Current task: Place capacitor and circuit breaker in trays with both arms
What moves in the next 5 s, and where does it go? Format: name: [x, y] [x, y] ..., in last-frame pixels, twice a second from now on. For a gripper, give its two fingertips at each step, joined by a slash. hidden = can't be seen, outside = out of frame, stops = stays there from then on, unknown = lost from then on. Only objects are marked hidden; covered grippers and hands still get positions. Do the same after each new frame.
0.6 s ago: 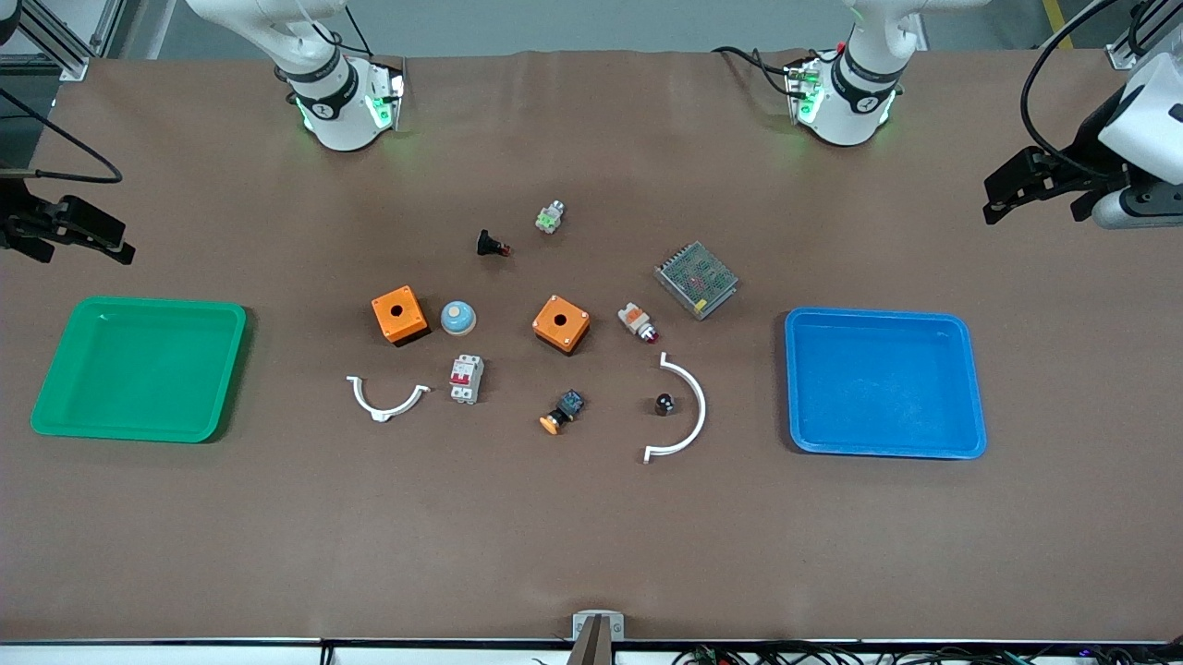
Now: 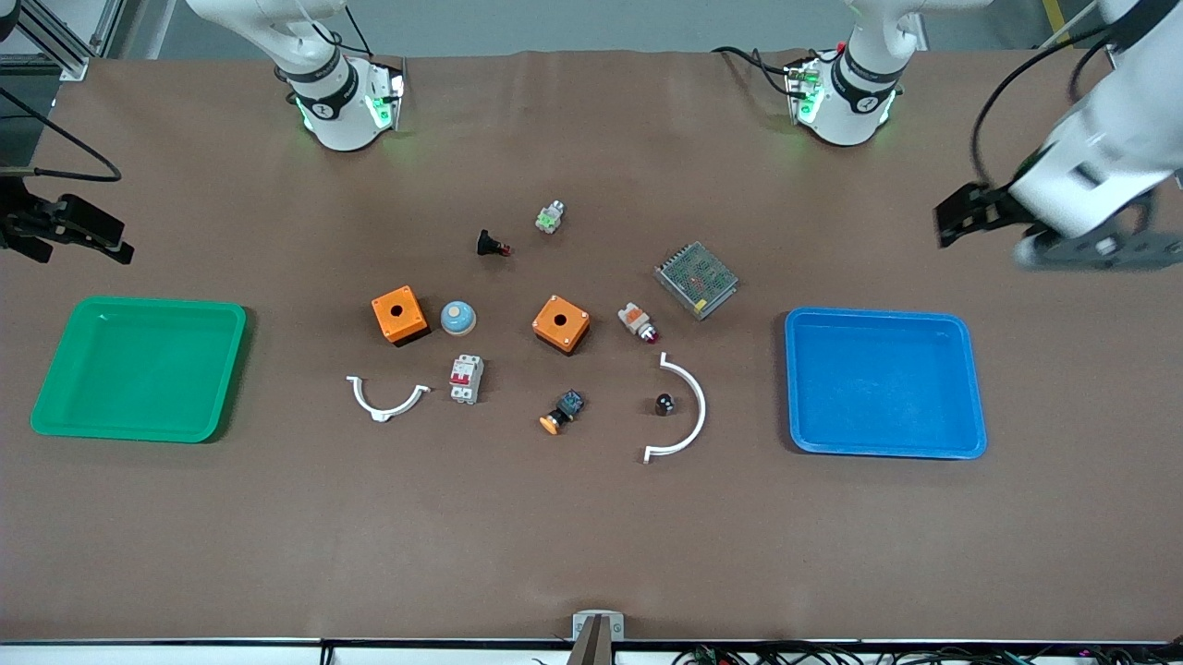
small black capacitor: [664, 405] hidden hidden hidden hidden hidden hidden hidden hidden hidden [872, 390]
white circuit breaker with red switch: [466, 379] [466, 379] [466, 379] [466, 379] [466, 379] [466, 379] [466, 379] [452, 377] [329, 369] [201, 369] [125, 379]
robot's left gripper: [947, 240]/[1026, 240] [753, 363]/[815, 363] [653, 402]/[701, 392] [648, 403]/[678, 396] [649, 406]/[673, 400] [676, 422]/[694, 418] [812, 422]/[832, 415] [872, 403]/[889, 397] [862, 396]/[888, 387] [921, 399]/[978, 379] [984, 313]/[1059, 297]
robot's right gripper: [53, 256]/[128, 257] [68, 260]/[143, 259] [233, 307]/[302, 311] [399, 358]/[456, 360] [423, 378]/[474, 382] [432, 379]/[481, 383] [445, 375]/[479, 378] [449, 374]/[470, 376] [326, 360]/[349, 365] [145, 361]/[169, 365] [98, 378]/[121, 380]

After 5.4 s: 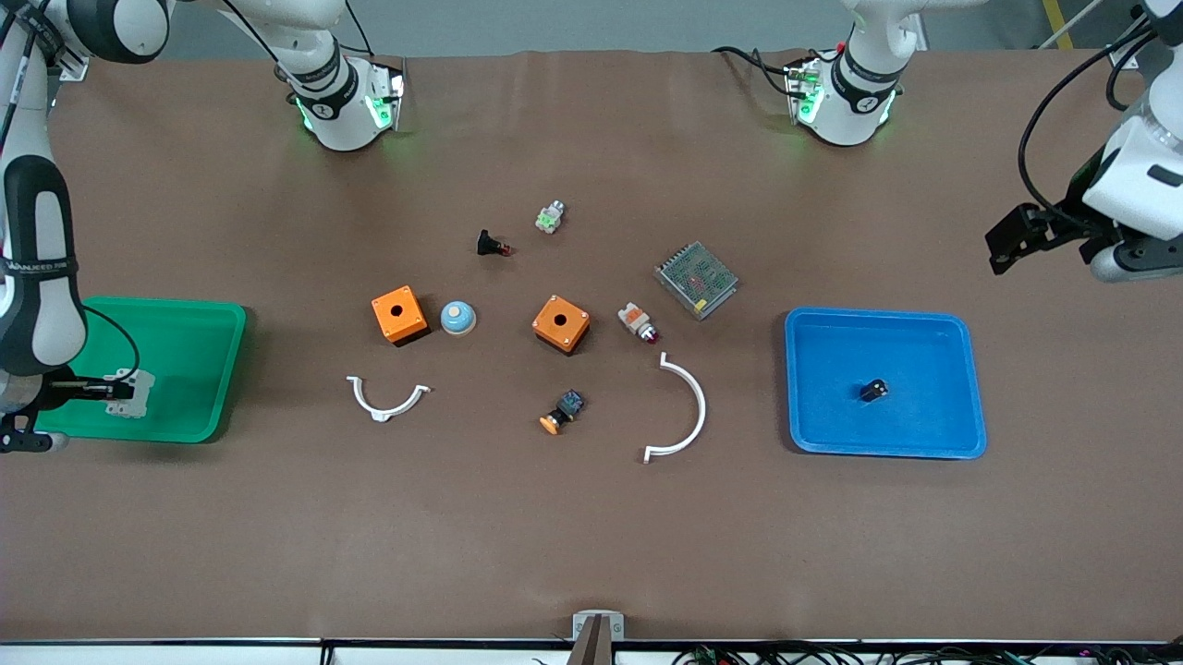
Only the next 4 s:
robot's left gripper: [997, 266]/[1079, 256] [1004, 219]/[1085, 213] [996, 215]/[1076, 210] [996, 216]/[1076, 210] [1008, 215]/[1089, 209] [1007, 215]/[1088, 209] [1006, 214]/[1087, 208] [997, 226]/[1076, 220] [971, 279]/[1044, 274]
robot's right gripper: [107, 391]/[128, 392] [121, 383]/[142, 384] [80, 377]/[132, 379] [60, 293]/[125, 298] [75, 257]/[144, 263] [48, 250]/[121, 256] [28, 241]/[104, 247] [25, 233]/[101, 239] [19, 228]/[97, 234]

